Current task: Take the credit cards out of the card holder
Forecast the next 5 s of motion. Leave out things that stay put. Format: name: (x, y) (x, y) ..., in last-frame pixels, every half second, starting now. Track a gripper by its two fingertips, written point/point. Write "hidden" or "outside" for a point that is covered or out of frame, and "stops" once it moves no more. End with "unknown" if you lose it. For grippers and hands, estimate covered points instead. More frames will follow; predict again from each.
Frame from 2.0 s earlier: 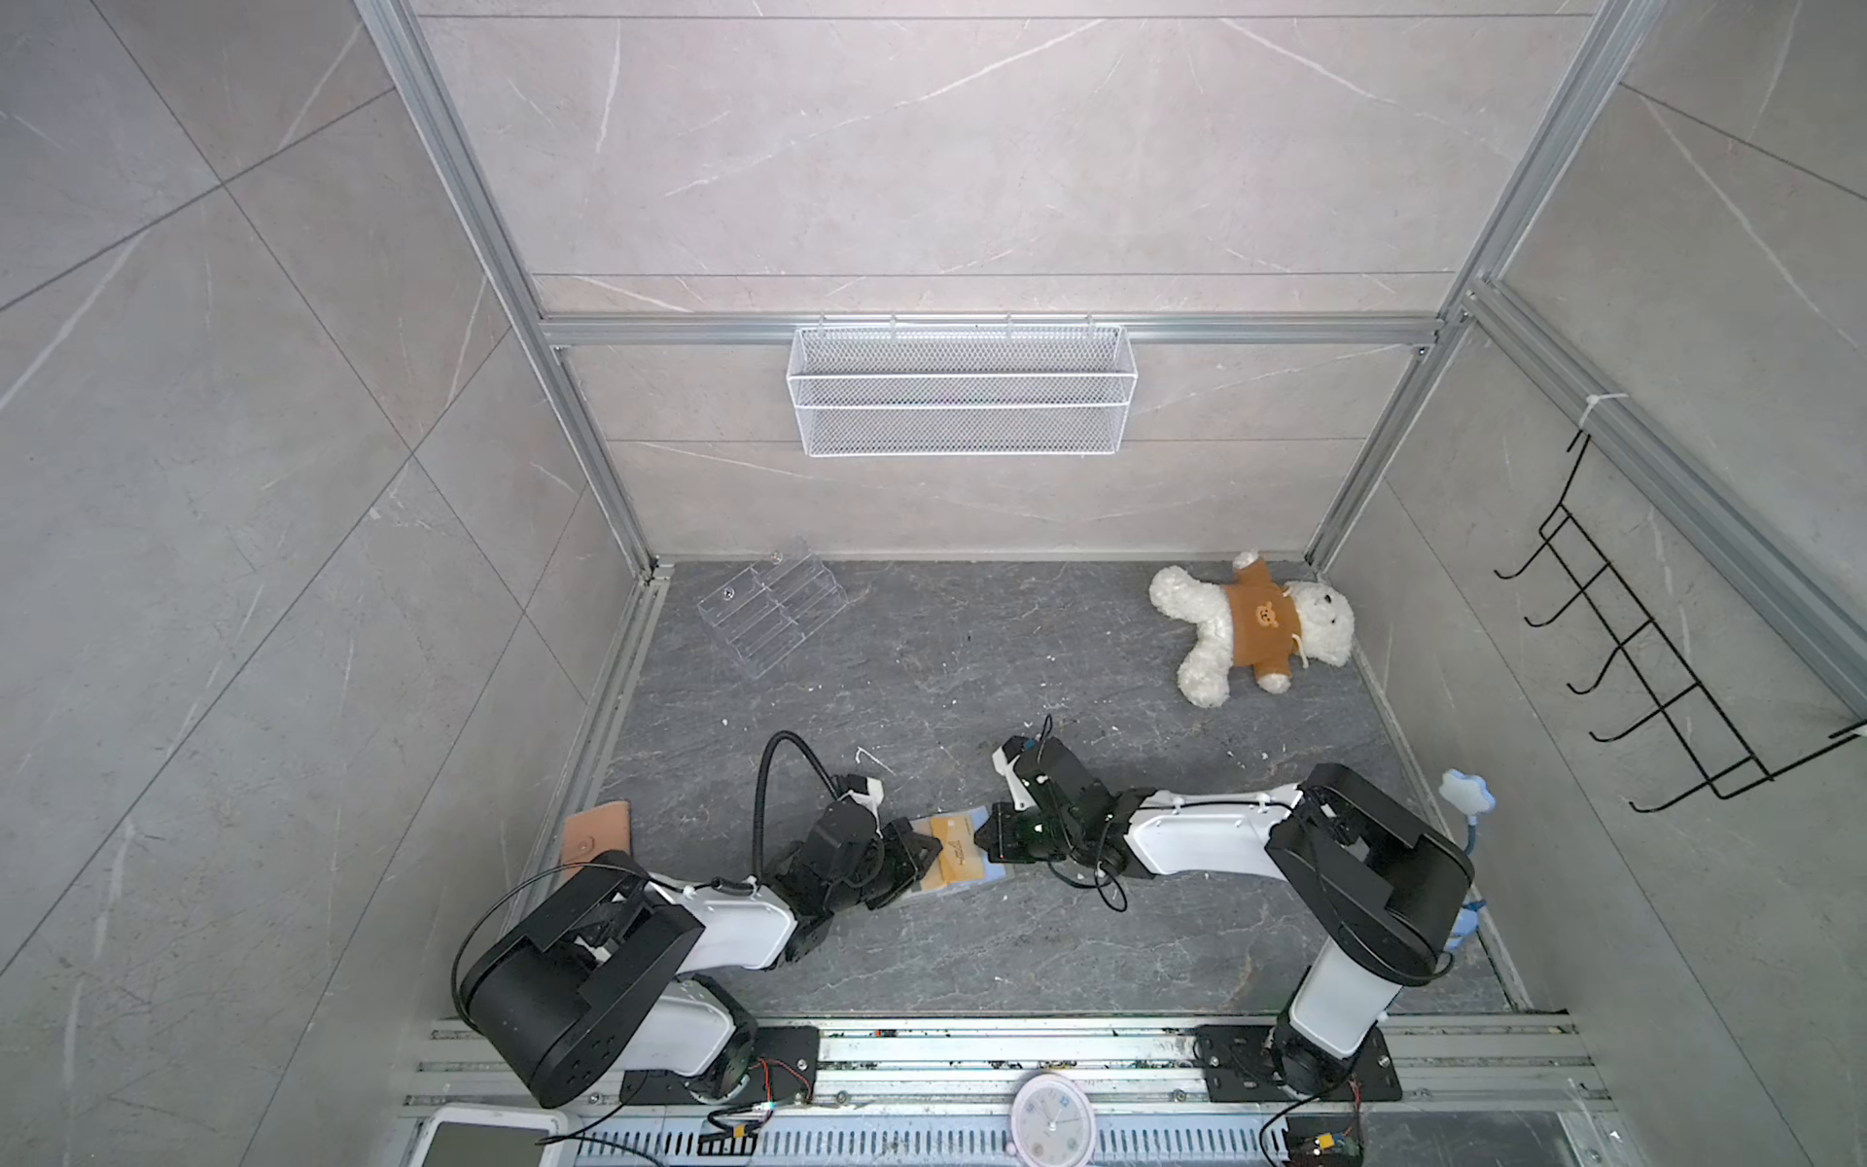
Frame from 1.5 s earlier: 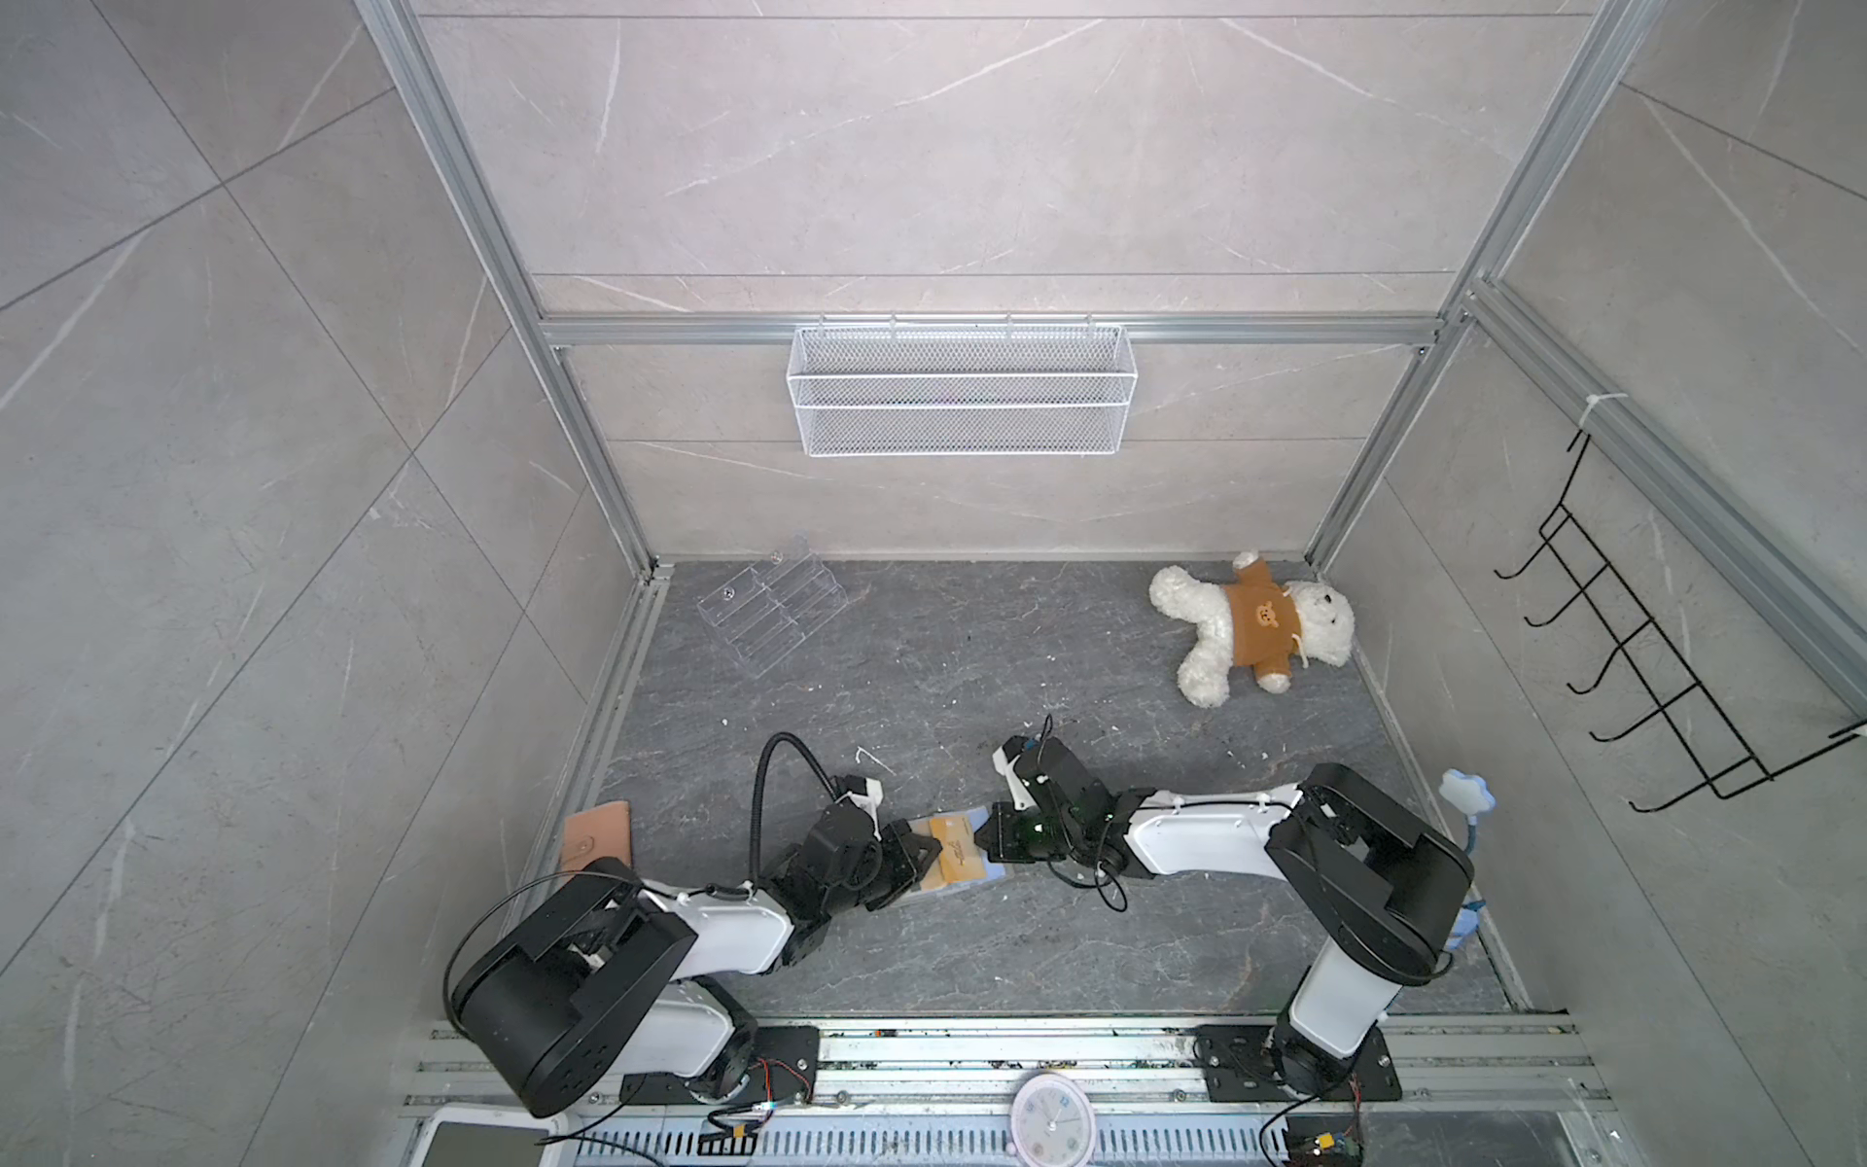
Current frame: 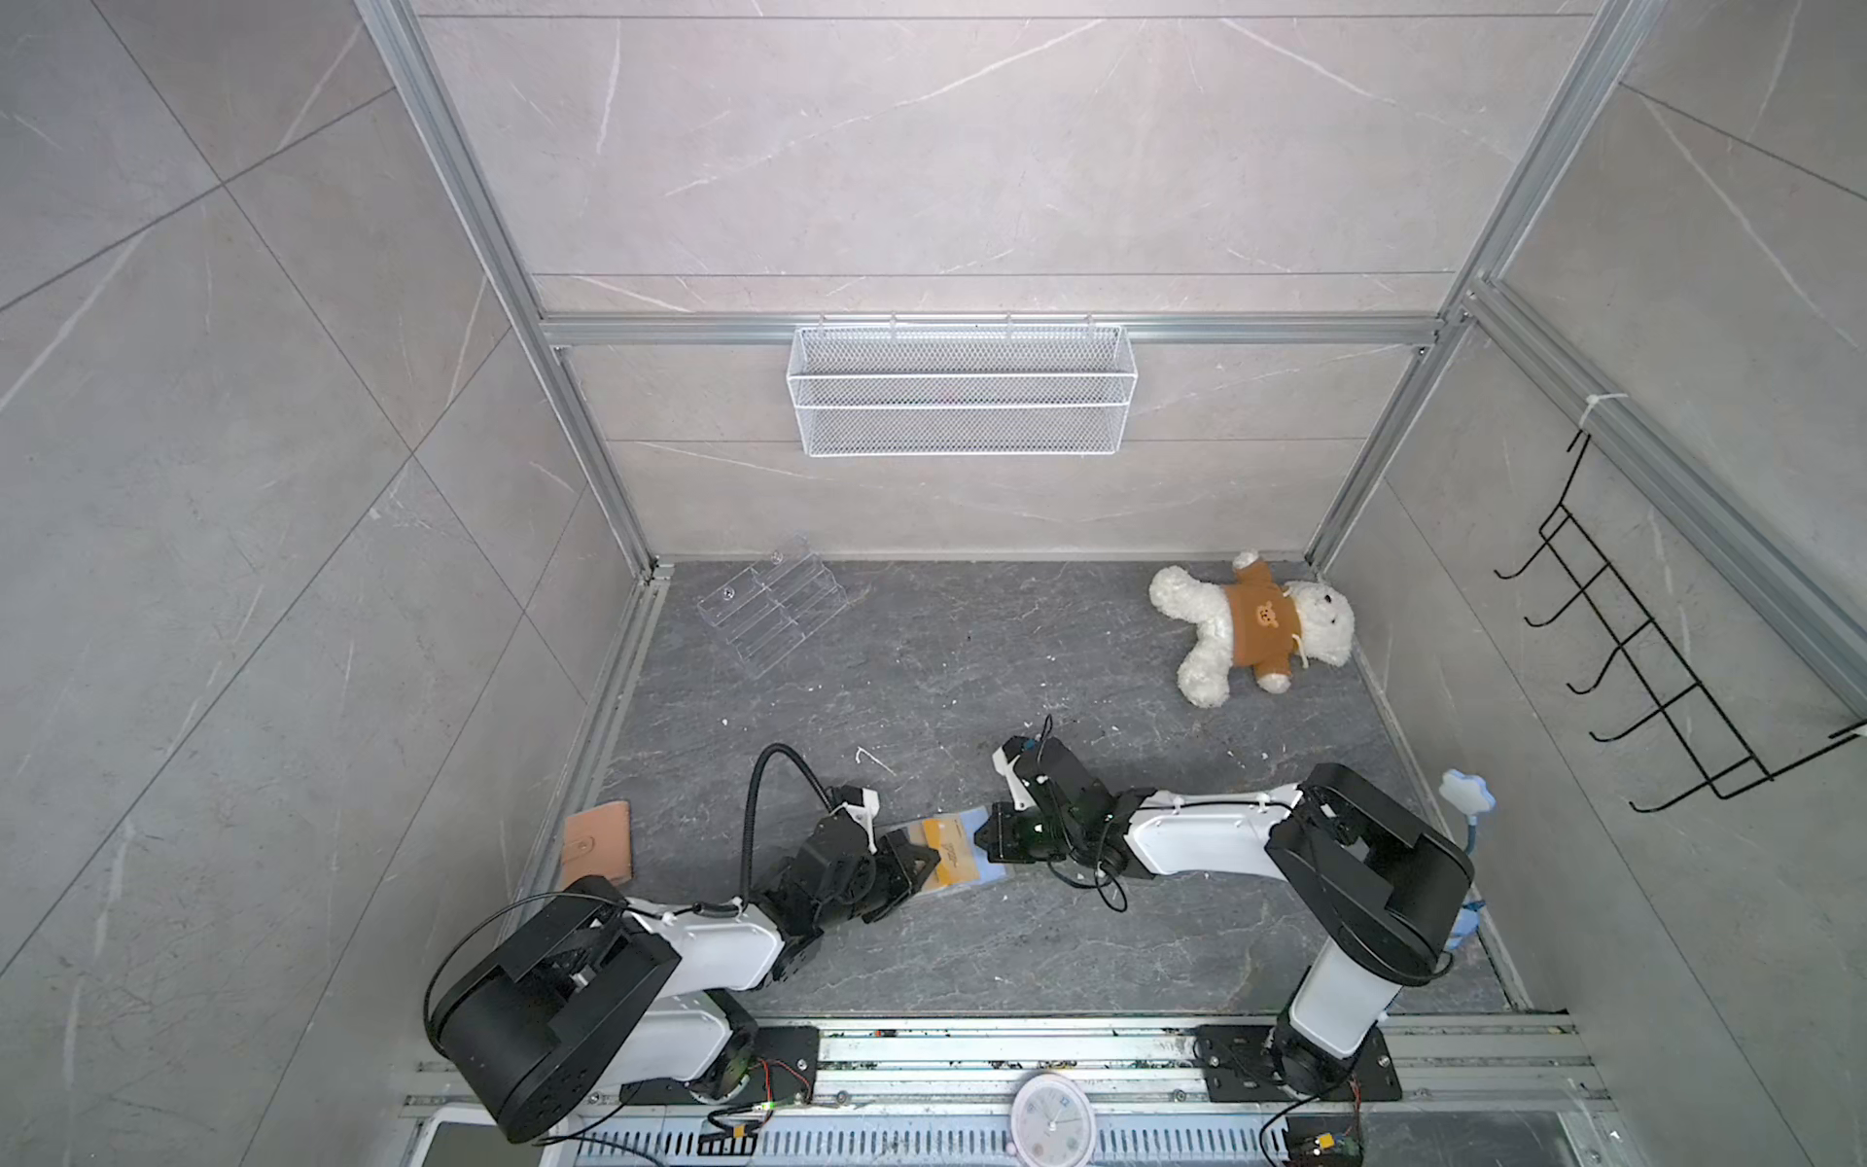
orange credit card: (939, 849) (934, 852) (931, 852) (924, 831) (996, 744) (1062, 679) (1085, 677) (1097, 680) (1107, 698) (1089, 719) (1064, 739)
robot's left gripper: (937, 859)/(937, 858) (923, 865)/(939, 852) (940, 853)/(941, 852) (913, 844)/(914, 843) (983, 746)/(984, 746) (1065, 669)/(1065, 669) (1080, 679)/(1080, 679) (1091, 684)/(1091, 683) (979, 638)/(1005, 618) (795, 606)/(842, 604) (686, 575)/(736, 575)
robot's right gripper: (976, 840)/(978, 840) (976, 840)/(978, 840) (976, 840)/(978, 840) (967, 838)/(990, 839) (1037, 719)/(1072, 728) (1118, 669)/(1127, 690) (1114, 669)/(1114, 682) (1102, 675)/(1102, 676) (1108, 695)/(1109, 696) (1078, 724)/(1078, 725) (1052, 752)/(1053, 752)

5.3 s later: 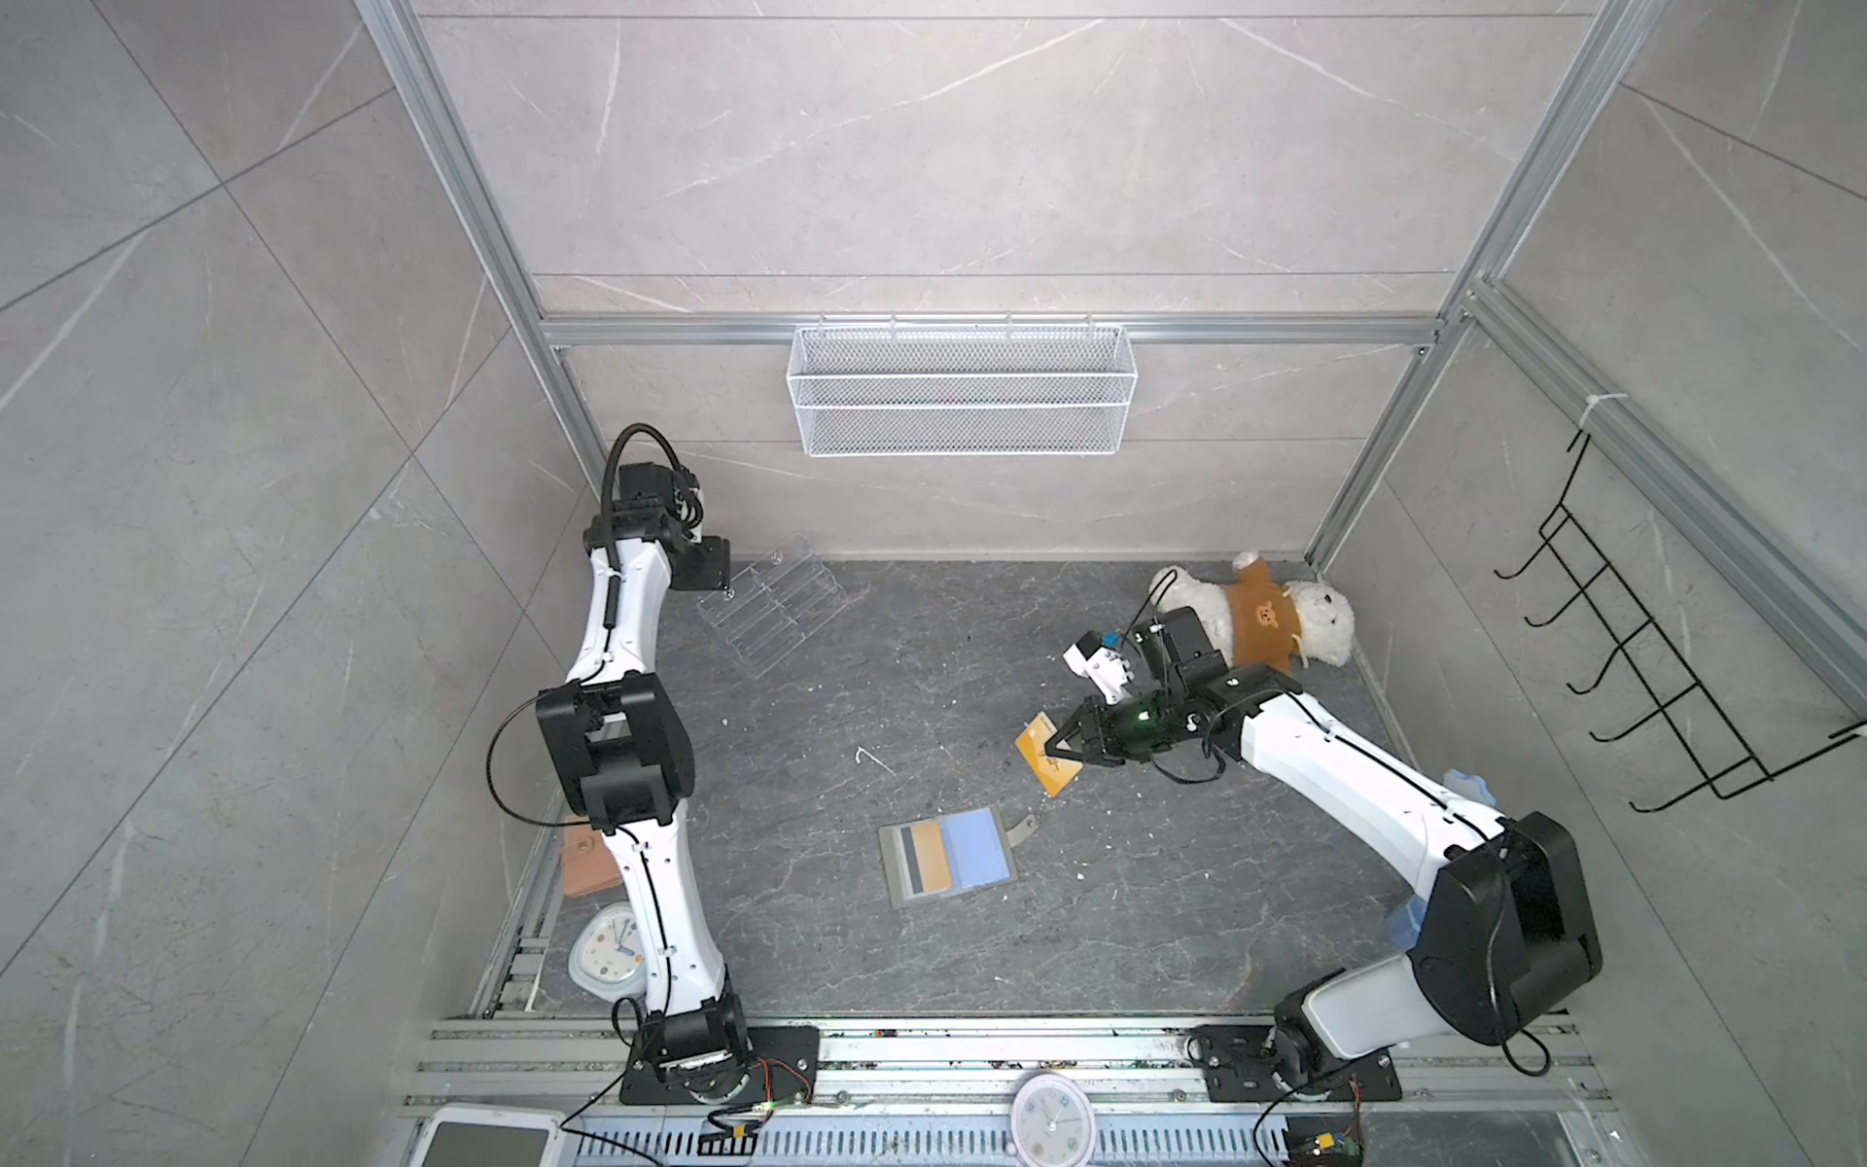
orange credit card: (1047, 753) (1041, 747) (1039, 744) (1039, 744) (1040, 743) (1067, 725) (1096, 697) (1091, 698) (1086, 667) (1067, 630) (1018, 623)
clear acrylic stand: (776, 607) (776, 607) (776, 606) (780, 601) (804, 608) (914, 668) (975, 709) stops
robot's left gripper: (683, 573)/(727, 572) (691, 589)/(725, 585) (706, 595)/(733, 591) (721, 597)/(734, 596) (750, 614)/(755, 614) (861, 656)/(862, 657) (930, 672)/(930, 674) (943, 671)/(944, 682) (942, 608)/(955, 652) (883, 592)/(929, 622) (817, 707)/(873, 721)
robot's right gripper: (1048, 750)/(1049, 750) (1041, 744)/(1042, 744) (1037, 739)/(1039, 739) (1035, 739)/(1037, 739) (1039, 740)/(1040, 740) (1068, 718)/(1070, 718) (1097, 694)/(1099, 693) (1092, 696)/(1093, 696) (1095, 667)/(1097, 666) (1070, 627)/(1071, 625) (1018, 625)/(1018, 623)

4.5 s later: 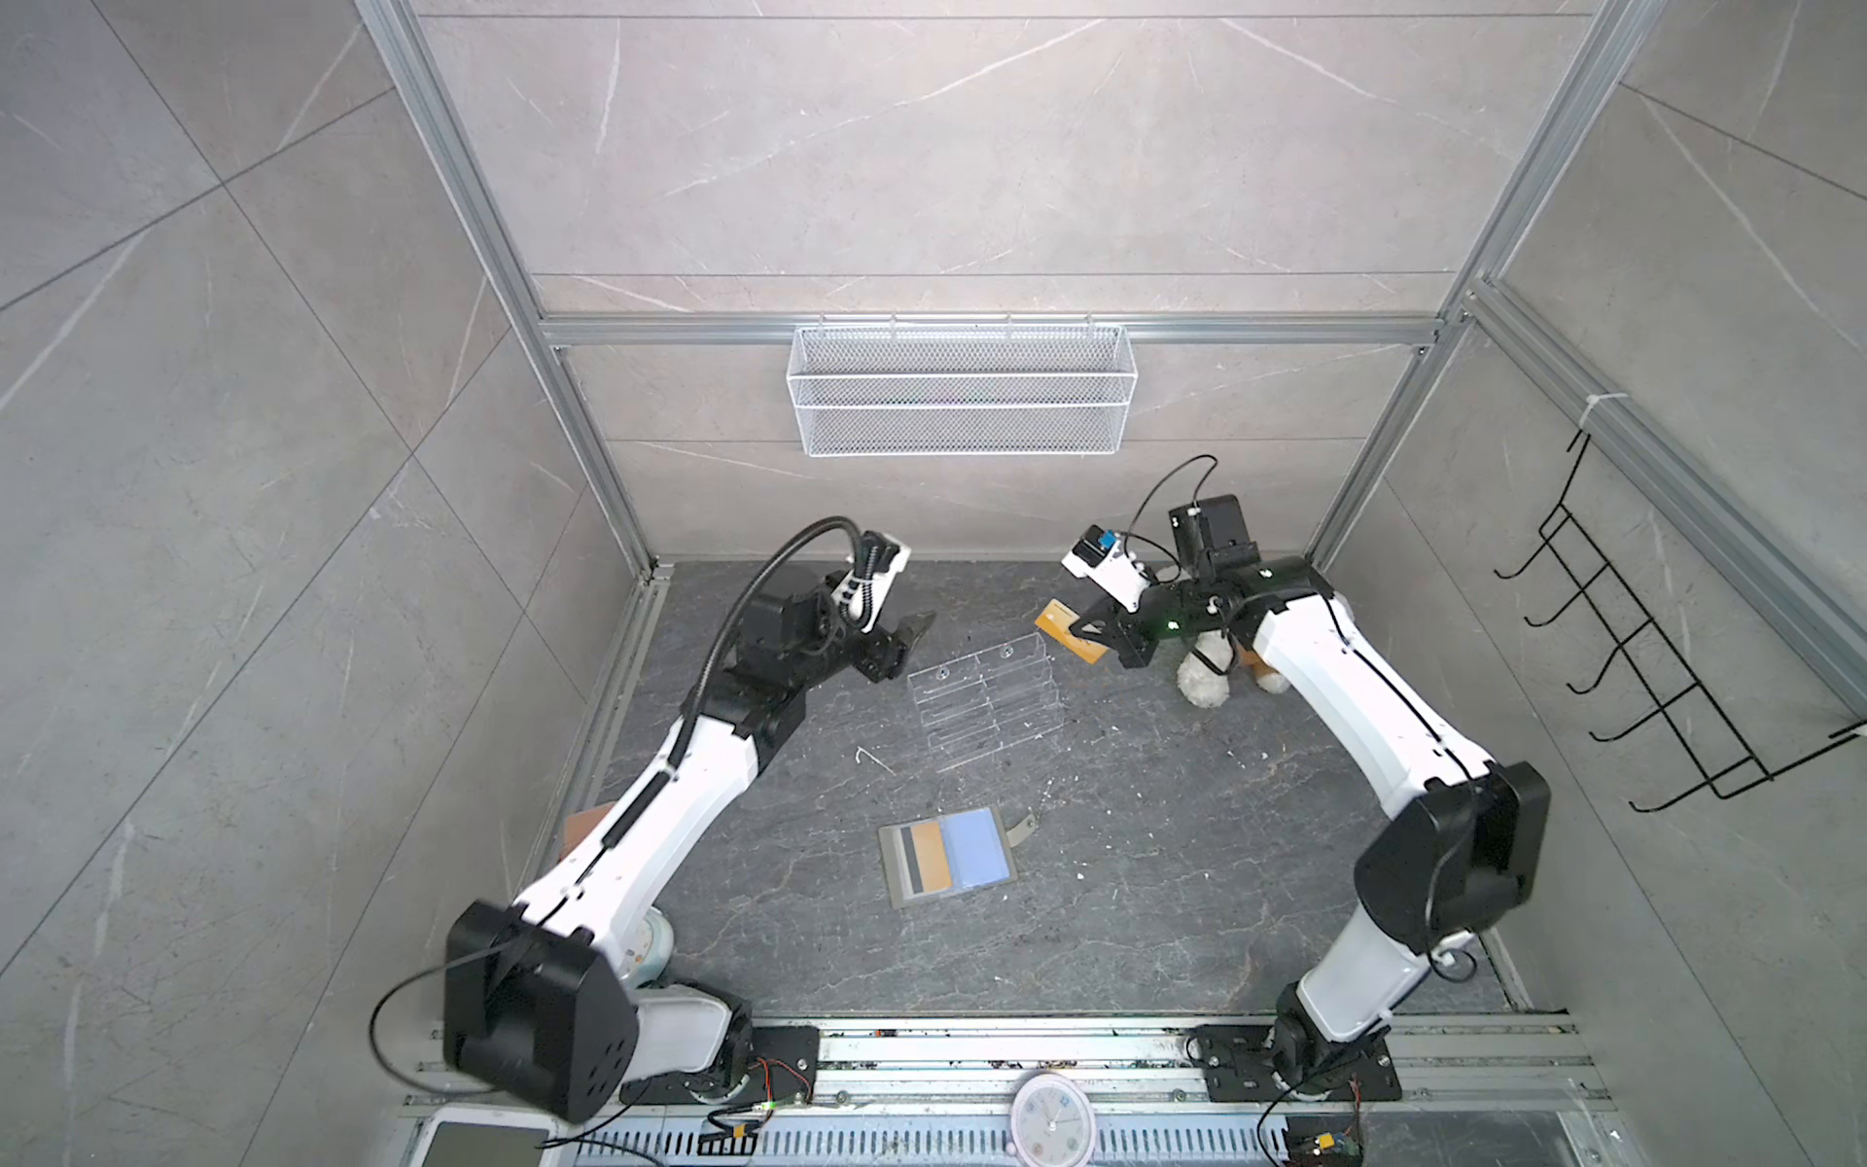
orange credit card: (1071, 630) (1018, 621) (1018, 651) (1015, 630) (1053, 543) (1068, 499) (1068, 513) (1071, 522) (1043, 551) (1012, 573) (989, 598)
robot's left gripper: (890, 585)/(933, 616) (818, 705)/(874, 719) (821, 723)/(876, 735) (907, 681)/(947, 697) (981, 559)/(1006, 578) (1033, 540)/(1049, 561) (1049, 520)/(1059, 534) (1068, 527)/(1069, 528) (1060, 553)/(1060, 554) (1009, 572)/(1010, 573) (976, 604)/(977, 606)
robot's right gripper: (1074, 632)/(1074, 630) (1021, 622)/(1021, 620) (1018, 650)/(1017, 648) (1018, 632)/(1018, 629) (1068, 525)/(1068, 524) (1072, 497)/(1072, 496) (1073, 513)/(1073, 512) (1075, 521)/(1074, 520) (1104, 528)/(1098, 505) (1149, 512)/(1171, 498) (1094, 613)/(1133, 599)

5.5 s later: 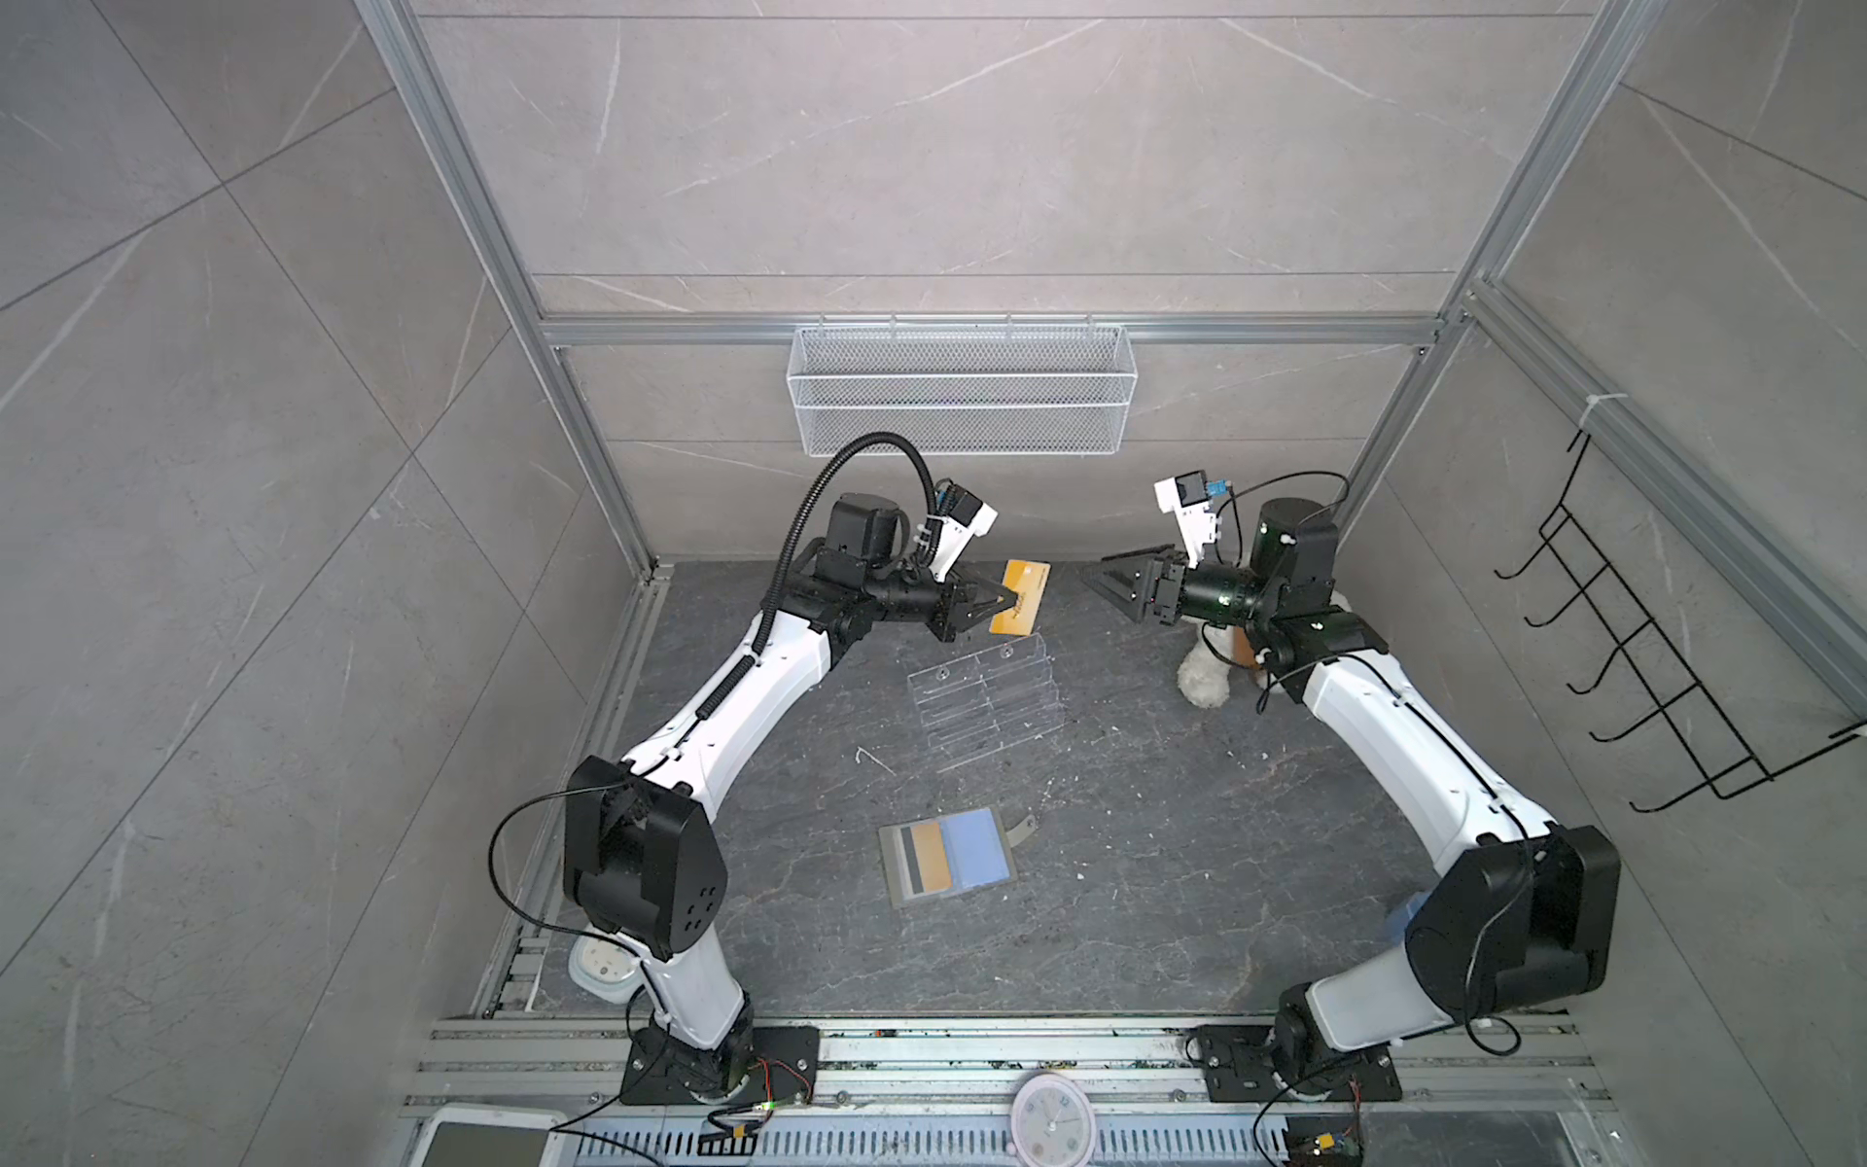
orange credit card: (1021, 598) (1038, 571) (1044, 566) (1040, 580) (1008, 609) (956, 644) (938, 662) (935, 671) stops
robot's left gripper: (1013, 599)/(1013, 600) (1033, 570)/(1034, 571) (1039, 570)/(1039, 571) (1030, 586)/(1044, 603) (899, 599)/(937, 629) (828, 628)/(885, 654) (783, 628)/(849, 650) (784, 635)/(850, 657) stops
robot's right gripper: (1081, 574)/(1100, 564) (1058, 572)/(1064, 565) (1056, 568)/(1056, 567) (1054, 585)/(1054, 584) (1019, 610)/(1020, 608) (962, 641)/(961, 638) (959, 652)/(959, 650) (951, 661)/(950, 659) stops

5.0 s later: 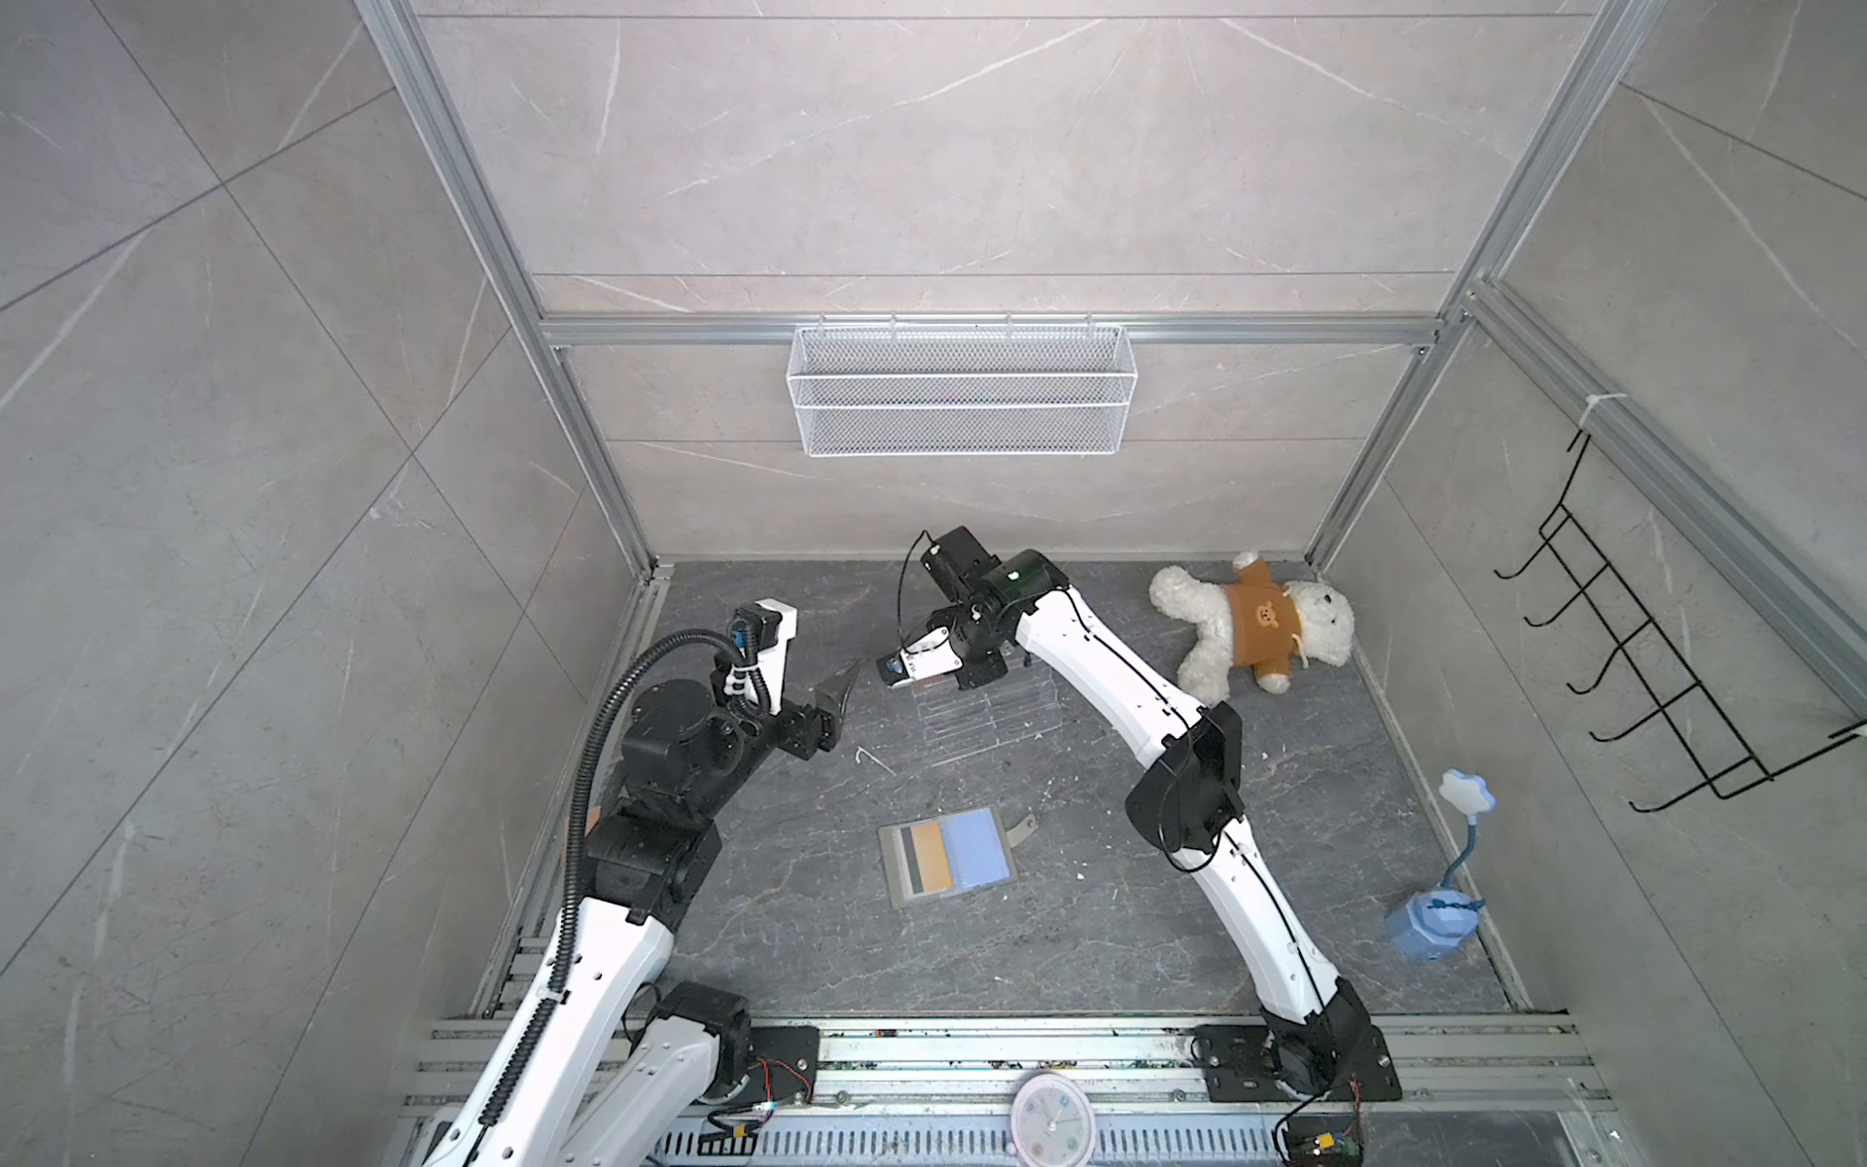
robot's left gripper: (794, 638)/(857, 664) (798, 642)/(860, 669) (802, 644)/(863, 673) (804, 645)/(864, 673) (806, 646)/(866, 674) (808, 646)/(868, 675) (813, 648)/(871, 677) (802, 656)/(862, 678) (864, 777)/(914, 772) (868, 881)/(905, 846) (886, 876)/(909, 841)
robot's right gripper: (948, 669)/(947, 667) (951, 663)/(950, 661) (956, 655)/(955, 653) (955, 651)/(954, 649) (953, 654)/(952, 652) (947, 663)/(946, 661) (938, 648)/(933, 628) (933, 621)/(932, 583) (1080, 601)/(1131, 564) (1072, 709)/(1100, 705) (972, 807)/(982, 805)

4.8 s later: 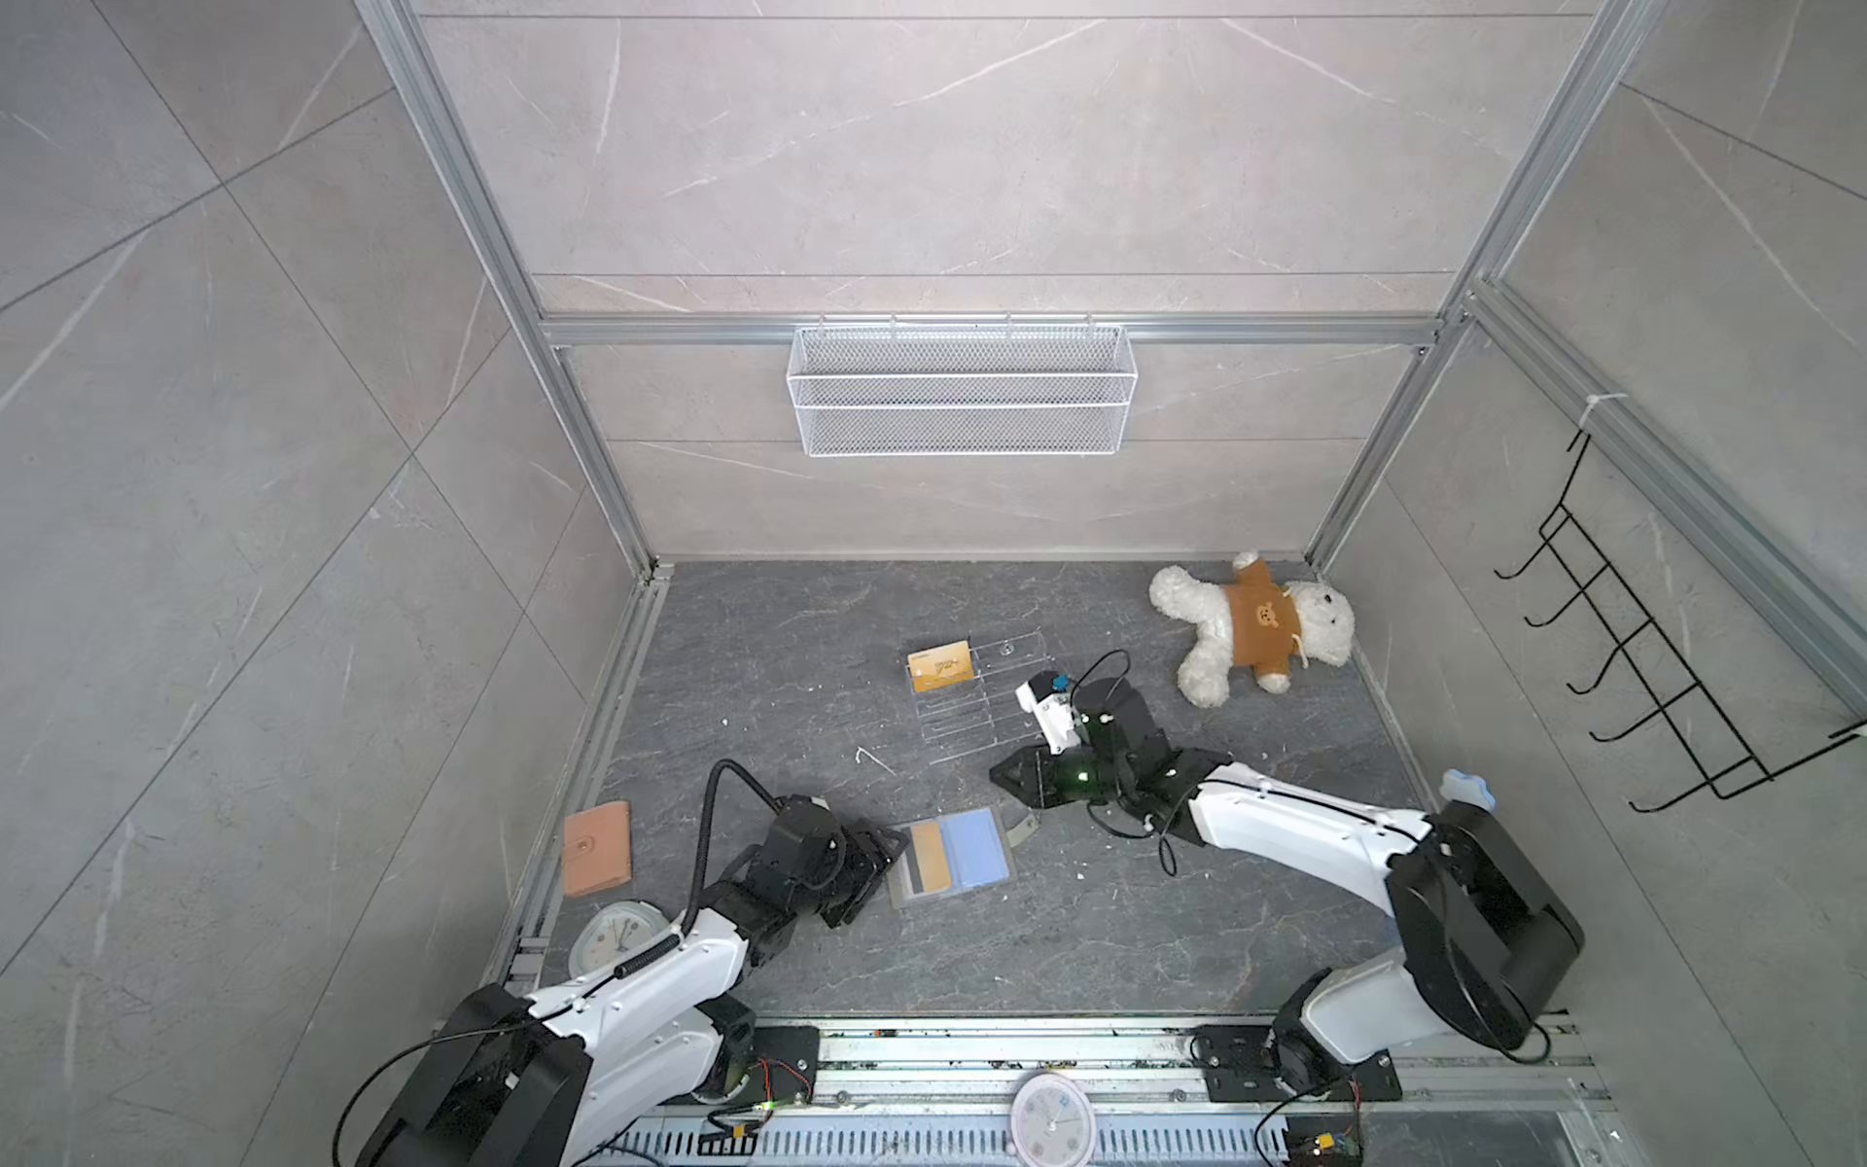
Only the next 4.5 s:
robot's left gripper: (880, 878)/(906, 841) (890, 875)/(909, 843) (906, 845)/(916, 828) stops
robot's right gripper: (991, 773)/(1002, 772) (972, 830)/(979, 829) (973, 829)/(980, 829) (972, 830)/(979, 829) (954, 834)/(996, 823) (924, 866)/(989, 837) (925, 869)/(990, 839) (919, 874)/(985, 844) (915, 871)/(981, 842) (935, 858)/(998, 831)

